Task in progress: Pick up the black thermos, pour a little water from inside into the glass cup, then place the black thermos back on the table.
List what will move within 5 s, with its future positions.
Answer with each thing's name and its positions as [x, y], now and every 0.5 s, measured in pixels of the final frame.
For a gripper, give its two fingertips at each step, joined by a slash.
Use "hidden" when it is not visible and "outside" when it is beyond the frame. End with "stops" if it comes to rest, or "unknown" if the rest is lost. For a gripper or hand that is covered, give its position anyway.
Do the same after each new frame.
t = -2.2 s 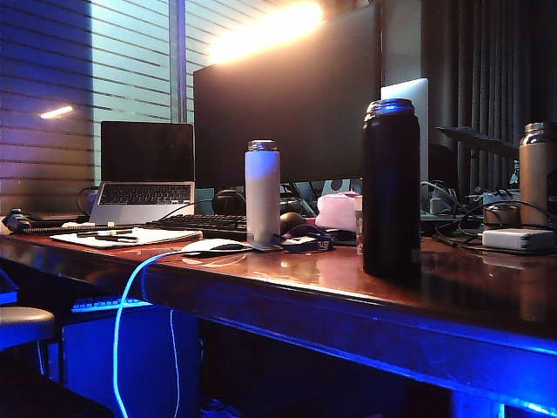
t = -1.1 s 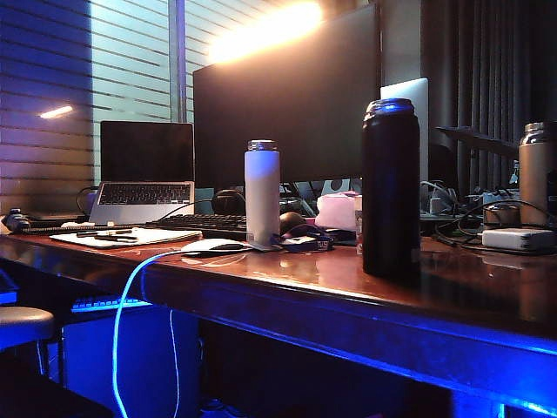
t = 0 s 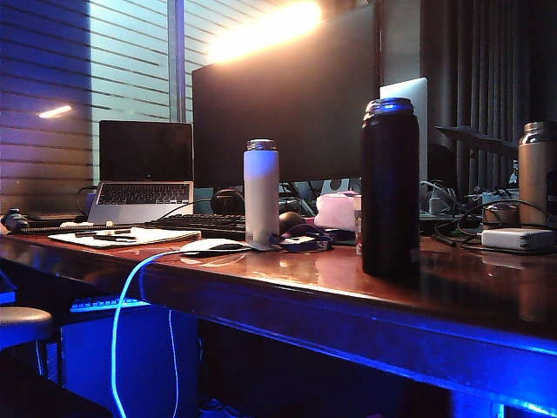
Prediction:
black thermos: [390, 188] [390, 188] [390, 188] [390, 188] [390, 188] [390, 188] [390, 188] [390, 188] [390, 188] [395, 186] [404, 178]
robot's right gripper: outside outside [531, 81]/[533, 82] [460, 90]/[515, 121] [420, 115]/[484, 129] [395, 156]/[456, 166] [376, 181]/[433, 188] [357, 170]/[411, 177] [351, 178]/[404, 185] [357, 179]/[397, 184] [372, 170]/[413, 174]

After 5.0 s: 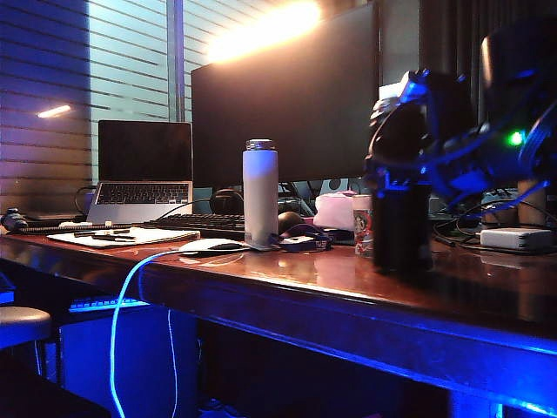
black thermos: [400, 184] [432, 152] [450, 152] [460, 167] [453, 178] [456, 185] [460, 186] [462, 184] [462, 181] [460, 179] [459, 177]
robot's right gripper: [368, 173]/[409, 178] [399, 152]/[444, 150] [424, 144]/[467, 136] [429, 175]/[467, 160] [420, 180]/[453, 160] [428, 196]/[455, 169] [434, 198]/[454, 167] [439, 199]/[454, 165] [439, 195]/[452, 159] stops

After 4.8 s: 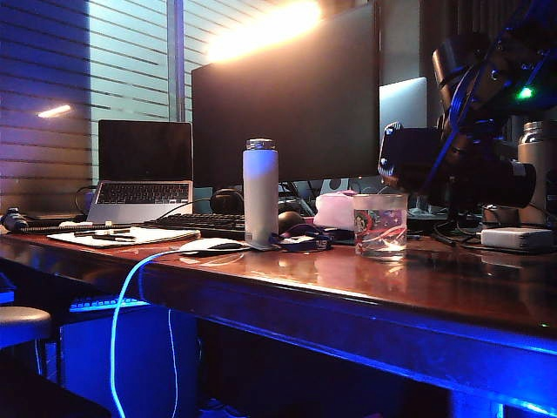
black thermos: [459, 178] [459, 176] [458, 176] [456, 174] [450, 157] [452, 121] [462, 108] [473, 141] [464, 172] [459, 185] [462, 186]
robot's right gripper: [442, 197]/[448, 161] [443, 196]/[447, 159] [442, 196]/[447, 160] [434, 195]/[447, 161] [418, 188]/[444, 160] [423, 133]/[457, 112] [425, 105]/[466, 93] [432, 134]/[477, 130] [423, 175]/[467, 175] [420, 177]/[469, 177] [414, 148]/[473, 149]

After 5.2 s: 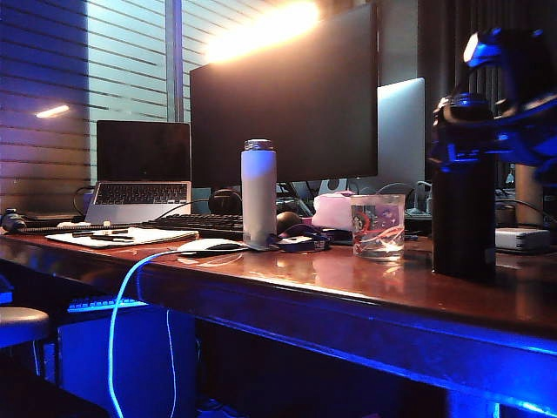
robot's left gripper: outside outside outside outside outside outside outside [48, 1]/[48, 1] outside outside outside
robot's right gripper: [426, 151]/[488, 152] [498, 83]/[516, 84] outside outside outside stops

